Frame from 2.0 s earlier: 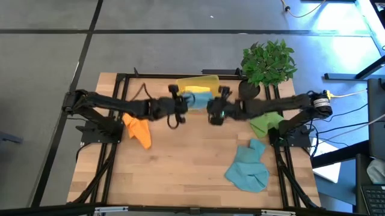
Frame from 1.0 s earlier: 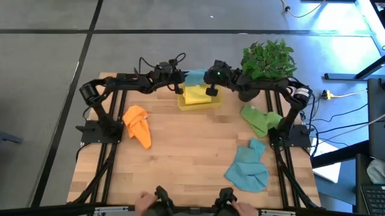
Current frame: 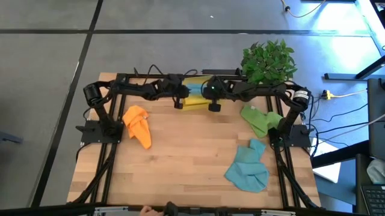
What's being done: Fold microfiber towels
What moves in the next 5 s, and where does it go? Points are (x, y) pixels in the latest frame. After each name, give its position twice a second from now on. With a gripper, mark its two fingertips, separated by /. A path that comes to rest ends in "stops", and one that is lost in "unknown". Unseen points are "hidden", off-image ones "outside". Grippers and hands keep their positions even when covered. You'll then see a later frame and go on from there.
robot's left gripper: (191, 92)/(191, 92) (188, 93)/(188, 97) (189, 97)/(189, 103) (183, 106)/(182, 111) (178, 109)/(178, 109) (159, 117)/(159, 117) (144, 117)/(144, 117) stops
robot's right gripper: (208, 93)/(208, 93) (207, 100)/(208, 94) (207, 102)/(208, 95) (210, 110)/(210, 106) (213, 111)/(212, 107) (231, 113)/(231, 112) (241, 106)/(241, 105) (246, 103)/(246, 103) (249, 97)/(249, 96) (251, 96)/(251, 95) (252, 102)/(253, 101)

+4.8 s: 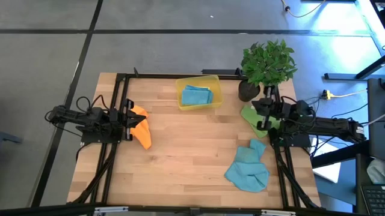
robot's left gripper: (146, 117)/(146, 117) (146, 117)/(146, 117) (144, 117)/(144, 117) (146, 108)/(146, 108) (168, 118)/(168, 118) (165, 108)/(165, 110) (157, 116)/(159, 121) (144, 117)/(147, 121) (146, 108)/(149, 111) (138, 105)/(143, 110) (137, 106)/(142, 112)

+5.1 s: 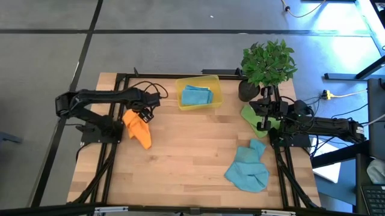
orange towel: (138, 125) (138, 125) (147, 124) (159, 122) (171, 120) (176, 119) stops
robot's left gripper: (137, 106)/(142, 112) (139, 108)/(142, 114) (138, 107)/(139, 112) (147, 105)/(147, 105) (172, 100)/(172, 100) (174, 101)/(174, 101) (176, 105)/(176, 105) (176, 108)/(176, 108) (171, 119)/(172, 122) (172, 135)/(174, 141) (169, 136)/(171, 142)
robot's right gripper: (250, 103)/(250, 102) (250, 102)/(250, 101) (250, 102)/(250, 102) (250, 102)/(250, 102) (235, 113)/(234, 107) (207, 125)/(205, 116) (188, 113)/(189, 104) (187, 105)/(188, 103) (189, 104)/(189, 103) (194, 102)/(194, 102) (195, 104)/(195, 104)

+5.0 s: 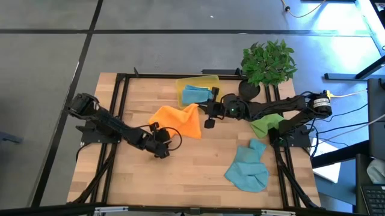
orange towel: (177, 122) (185, 123) (193, 124) (202, 125) (191, 128) (197, 166) (196, 162) (194, 146) (191, 141) stops
robot's left gripper: (169, 136)/(171, 142) (169, 135)/(171, 139) (172, 135)/(172, 135) (169, 117)/(169, 117) (166, 128)/(166, 128) (162, 159)/(162, 159) (156, 139)/(156, 139) (159, 129)/(159, 129) (158, 145)/(158, 145) (159, 154)/(159, 154) (154, 139)/(154, 139)
robot's right gripper: (195, 104)/(195, 104) (195, 104)/(195, 103) (199, 105)/(199, 104) (215, 98)/(215, 98) (219, 115)/(219, 115) (229, 151)/(229, 150) (219, 126)/(219, 126) (222, 117)/(222, 117) (224, 134)/(223, 134) (228, 141)/(228, 141) (223, 133)/(223, 133)

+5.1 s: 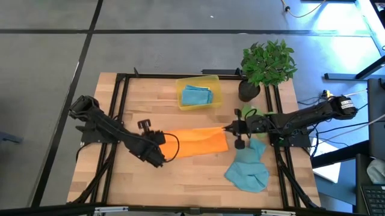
orange towel: (192, 143) (192, 134) (191, 139) (190, 142) stops
robot's left gripper: (154, 134)/(154, 134) (154, 122)/(154, 122) (159, 142)/(159, 142) (159, 150)/(159, 150) (156, 150)/(156, 150) (156, 156)/(156, 156) (161, 148)/(163, 153) (179, 152)/(180, 156) (186, 131)/(186, 135) (188, 134)/(188, 137) (186, 138)/(186, 141)
robot's right gripper: (222, 129)/(222, 129) (222, 115)/(222, 115) (224, 132)/(224, 131) (227, 138)/(227, 138) (228, 142)/(228, 141) (229, 146)/(227, 140) (226, 143)/(224, 136) (225, 139)/(223, 131) (218, 126)/(217, 119) (204, 124)/(204, 119) (211, 136)/(210, 134)

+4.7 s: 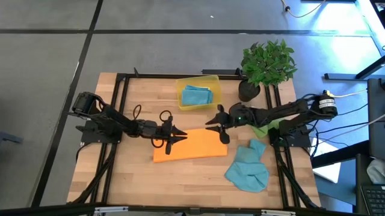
robot's left gripper: (187, 135)/(187, 138) (188, 139)/(188, 141) (173, 142)/(173, 142) (162, 148)/(162, 148) (172, 156)/(172, 156) (159, 149)/(159, 149) (157, 146)/(157, 146) (157, 147)/(157, 147) (163, 156)/(163, 156) (180, 170)/(180, 170) (169, 152)/(169, 152)
robot's right gripper: (206, 129)/(206, 124) (211, 137)/(211, 136) (213, 145)/(213, 145) (215, 137)/(215, 137) (212, 127)/(212, 127) (211, 126)/(211, 126) (213, 134)/(213, 134) (218, 138)/(218, 138) (217, 131)/(217, 131) (211, 121)/(211, 120) (212, 138)/(212, 137)

